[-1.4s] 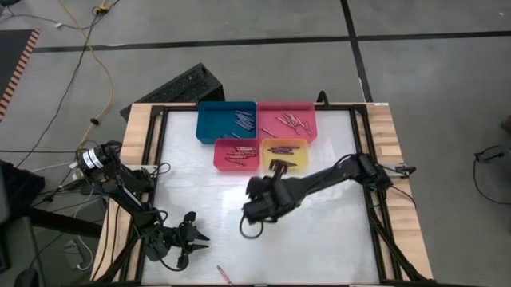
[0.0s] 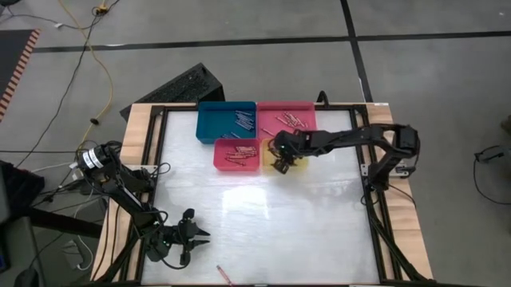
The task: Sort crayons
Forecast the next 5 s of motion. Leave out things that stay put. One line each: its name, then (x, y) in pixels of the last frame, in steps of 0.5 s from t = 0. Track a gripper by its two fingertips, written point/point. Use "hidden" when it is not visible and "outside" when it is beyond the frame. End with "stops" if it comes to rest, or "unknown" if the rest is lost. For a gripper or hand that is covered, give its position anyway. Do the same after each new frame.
robot's left gripper: (211, 236)/(210, 241) (210, 237)/(210, 242) (210, 237)/(210, 242) (210, 238)/(210, 244) (209, 241)/(209, 246) (209, 241)/(209, 246) (209, 241)/(209, 246) (210, 240)/(209, 245) (209, 267)/(207, 273) (220, 272)/(216, 277) (225, 272)/(221, 276)
robot's right gripper: (281, 154)/(281, 153) (276, 153)/(278, 150) (243, 189)/(243, 184) (236, 239)/(236, 232) (220, 266)/(220, 259) (222, 275)/(222, 266) (225, 277)/(226, 266) (224, 274)/(226, 263) (229, 271)/(231, 259) (239, 262)/(240, 249) (242, 261)/(243, 248)

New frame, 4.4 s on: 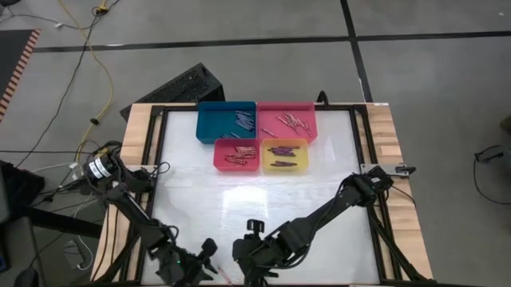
red crayon: (224, 275) (224, 275) (225, 271) (226, 267) (218, 255) (203, 239) (196, 231) (195, 230) (196, 228) (203, 221) (204, 218)
robot's left gripper: (217, 275)/(214, 280) (224, 272)/(220, 276) (225, 270)/(223, 273) (224, 269)/(224, 269) (218, 255)/(218, 256) (202, 238)/(202, 239) (196, 230)/(196, 231) (196, 229)/(196, 230) (197, 227)/(197, 228) (204, 221)/(203, 222) (205, 218)/(205, 219)
robot's right gripper: (238, 262)/(239, 249) (242, 261)/(243, 248) (243, 262)/(244, 249) (244, 264)/(245, 251) (250, 253)/(251, 242) (247, 226)/(249, 218) (240, 225)/(238, 216) (294, 179)/(295, 168) (308, 170)/(312, 162) (263, 207)/(264, 198) (224, 218)/(224, 208)

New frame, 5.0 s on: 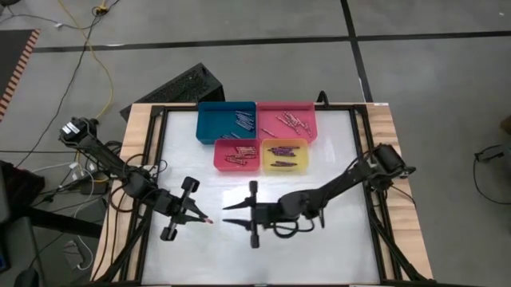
red crayon: (204, 218) (206, 218) (208, 217) (213, 214) (221, 196) hidden hidden (232, 161) stops
robot's left gripper: (205, 218)/(205, 219) (207, 218)/(206, 219) (209, 216)/(209, 216) (210, 215)/(209, 216) (216, 186)/(217, 194) (212, 184)/(214, 192) (212, 185)/(213, 193) (212, 186)/(214, 193) (212, 189)/(213, 197) (203, 177)/(203, 186) (184, 159)/(184, 168)
robot's right gripper: (224, 218)/(224, 208) (208, 226)/(208, 215) (208, 225)/(208, 217) (208, 217)/(208, 216) (216, 195)/(216, 194) (232, 150)/(232, 150) (240, 147)/(242, 145) (240, 149)/(243, 146) (240, 163)/(242, 159) (276, 155)/(277, 150) (314, 151)/(315, 147)

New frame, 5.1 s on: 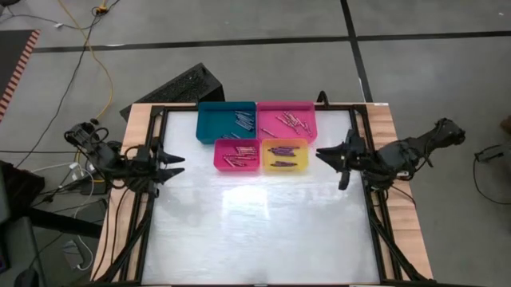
robot's left gripper: (185, 159)/(185, 168) (185, 164)/(185, 173) (192, 175)/(190, 183) (195, 183)/(193, 191) (195, 188)/(193, 196) (191, 203)/(187, 211) stops
robot's right gripper: (315, 154)/(316, 150) (325, 157)/(325, 153) (328, 160)/(327, 157) (320, 167)/(321, 164) stops

